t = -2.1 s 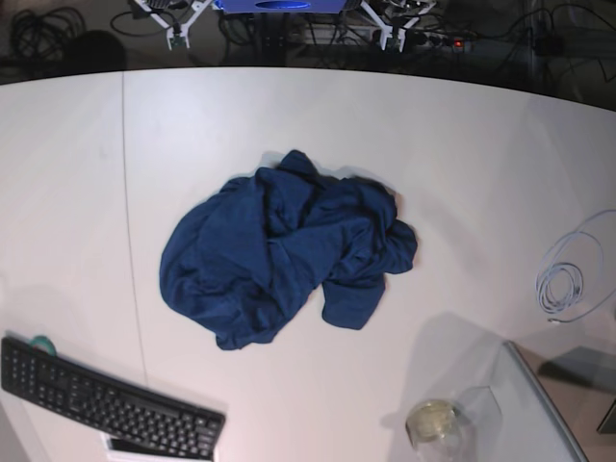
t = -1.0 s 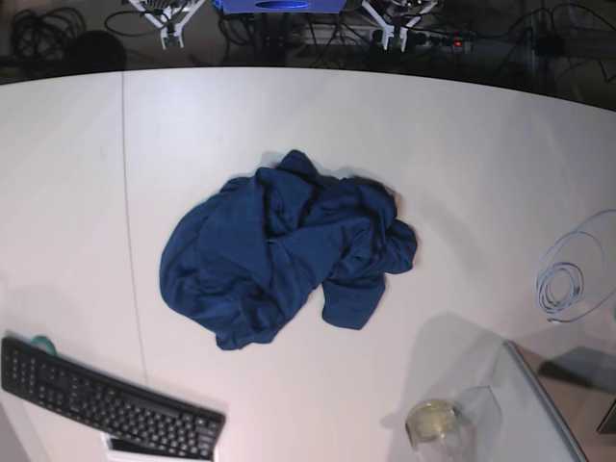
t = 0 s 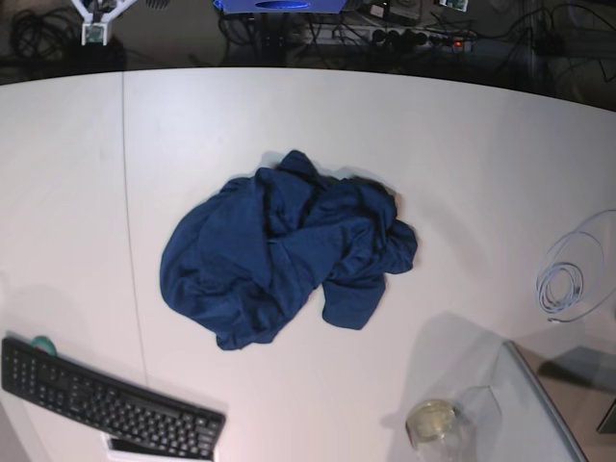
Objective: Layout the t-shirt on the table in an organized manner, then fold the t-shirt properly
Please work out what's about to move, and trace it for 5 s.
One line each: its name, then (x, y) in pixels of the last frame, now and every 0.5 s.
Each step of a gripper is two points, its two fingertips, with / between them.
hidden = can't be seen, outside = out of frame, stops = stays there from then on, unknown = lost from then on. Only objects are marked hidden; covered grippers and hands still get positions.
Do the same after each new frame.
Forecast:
dark blue t-shirt: (283, 249) (283, 249) (283, 249) (283, 249) (280, 247) (265, 235) (249, 223) (237, 214) stops
robot's left gripper: (436, 1)/(436, 1) (429, 123)/(429, 122) (469, 140)/(468, 139) (488, 126)/(474, 125) (488, 126)/(474, 126) (487, 137)/(473, 137) (442, 174)/(438, 174) (463, 183)/(458, 183) (535, 131)/(515, 139) (531, 133)/(511, 141) (530, 134)/(510, 142)
robot's right gripper: (116, 22)/(116, 22) (153, 214)/(144, 214) (280, 244)/(233, 258) (274, 250)/(230, 262) (251, 243)/(249, 243) (161, 221)/(159, 221) (86, 172)/(85, 172) (132, 231)/(93, 224) (208, 281)/(172, 289) (187, 279)/(185, 280) (113, 289)/(111, 289)

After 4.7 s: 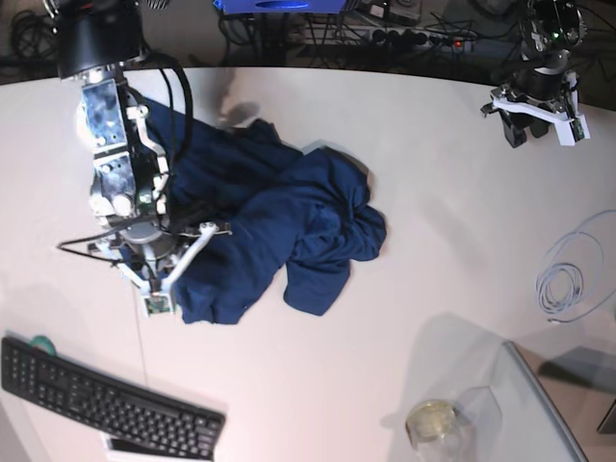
dark blue t-shirt: (237, 212) (230, 210) (221, 211) (216, 213) (215, 214) (215, 215) (215, 216) (215, 217) (215, 217) (216, 219) (237, 228)
robot's left gripper: (531, 133)/(512, 141) (492, 137)/(470, 140) (449, 143)/(425, 141) (449, 139)/(425, 137) (417, 172)/(417, 172) (500, 162)/(500, 162) (541, 129)/(540, 129) (540, 131)/(540, 131) (438, 143)/(438, 143) (275, 183)/(275, 183) (352, 222)/(352, 222)
robot's right gripper: (176, 276)/(174, 276) (79, 287)/(78, 286) (55, 322)/(53, 321) (70, 307)/(38, 298) (161, 251)/(125, 253) (250, 300)/(213, 304) (280, 266)/(246, 275) (279, 287)/(279, 287) (185, 336)/(184, 336) (163, 334)/(162, 334) (82, 304)/(82, 304)

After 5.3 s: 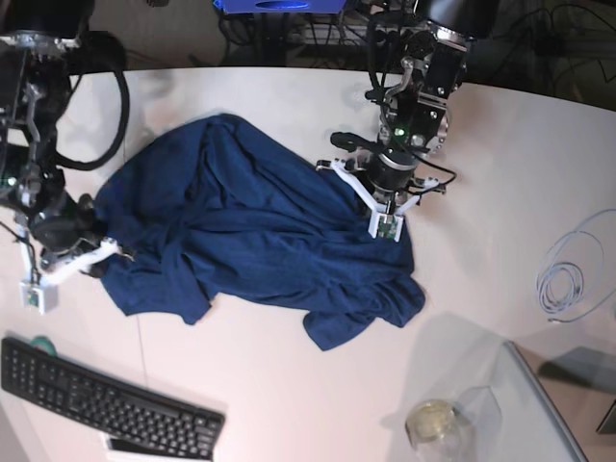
dark blue t-shirt: (260, 236) (260, 236) (260, 236) (254, 236) (251, 235) (189, 255) (185, 247) (188, 245) (192, 245) stops
robot's left gripper: (366, 213)/(366, 213) (437, 184)/(437, 184) (455, 161)/(455, 161) (403, 171)/(403, 171) (262, 169)/(262, 169) (245, 242)/(245, 241) (310, 252)/(310, 252) (315, 300)/(253, 298) (295, 325)/(242, 334) (316, 341)/(263, 349) (308, 329)/(282, 329)
robot's right gripper: (97, 277)/(95, 276) (207, 296)/(165, 284) (191, 275)/(190, 275) (155, 343)/(154, 343) (110, 323)/(109, 323) (2, 279)/(2, 278) (18, 245)/(17, 245) (59, 243)/(59, 243) (64, 243)/(64, 242) (108, 220)/(108, 220) (134, 216)/(133, 216)

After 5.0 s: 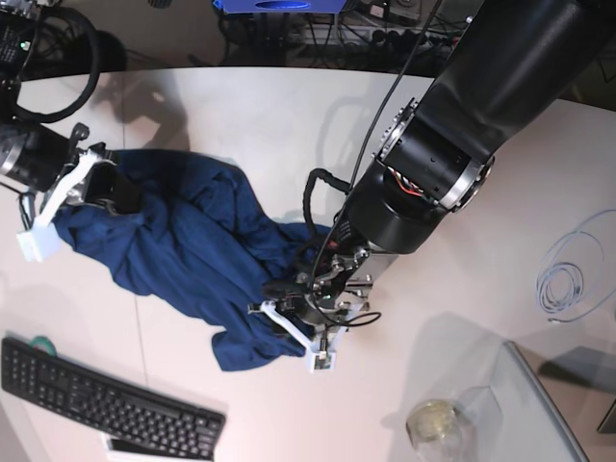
dark blue t-shirt: (196, 245) (204, 249) (222, 269) (238, 264) (234, 261) (197, 268) (200, 268) (208, 267) (208, 267) (208, 267) (231, 273)
robot's left gripper: (308, 329)/(282, 329) (327, 357)/(327, 357) (420, 413)/(419, 413) (435, 390)/(435, 390) (475, 382)/(474, 382) (405, 460)/(404, 460) (383, 367)/(371, 374) (378, 311)/(329, 327) (384, 297)/(350, 307) (368, 324)/(367, 324) (429, 368)/(429, 368)
robot's right gripper: (134, 216)/(133, 216) (115, 221)/(115, 221) (13, 280)/(12, 280) (16, 259)/(16, 259) outside outside (17, 346)/(16, 346) (36, 327)/(36, 326) (36, 323)/(36, 323) (37, 322)/(36, 322) (39, 263)/(38, 263)

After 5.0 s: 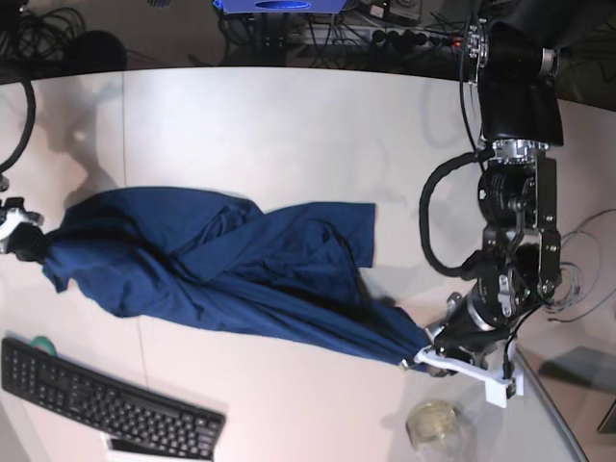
dark blue t-shirt: (231, 273) (223, 287) (111, 404) (234, 303) (241, 276) (244, 273) (244, 287) (244, 287) (244, 287) (244, 287) (246, 274)
robot's left gripper: (429, 368)/(429, 368) (416, 459)/(415, 460) outside (448, 247)/(447, 247) (454, 228)/(454, 228) (486, 201)/(485, 201) (468, 256)/(467, 257) (468, 224)/(468, 224) (465, 220)/(464, 220) (465, 214)/(465, 214) (465, 211)/(464, 211)
robot's right gripper: (39, 263)/(38, 263) (24, 417)/(24, 417) outside (78, 202)/(77, 202) (48, 200)/(47, 200) (36, 249)/(36, 249) (122, 344)/(121, 343) (84, 261)/(53, 255) (72, 242)/(67, 240) (82, 247)/(62, 233) (91, 180)/(91, 180)

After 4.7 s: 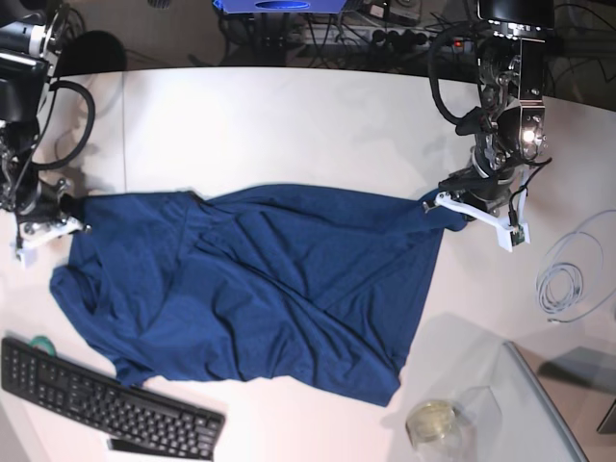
dark blue t-shirt: (244, 287) (246, 266) (245, 262) (245, 262) (247, 262) (268, 257) (273, 255) (272, 253) (269, 248) (265, 241) (265, 241)
robot's left gripper: (465, 214)/(465, 214) (464, 212)/(464, 212) (467, 206)/(467, 206) (468, 201)/(468, 202) (469, 197)/(468, 197) (514, 203)/(513, 203) (508, 183)/(507, 184) stops
robot's right gripper: (74, 231)/(74, 231) (101, 170)/(100, 170) (131, 145)/(120, 143) (69, 216)/(49, 206) (49, 241)/(48, 241) (98, 356)/(97, 356) (88, 313)/(56, 301) (77, 225)/(65, 218) (28, 182)/(28, 182) (29, 139)/(20, 128) (80, 219)/(58, 206)

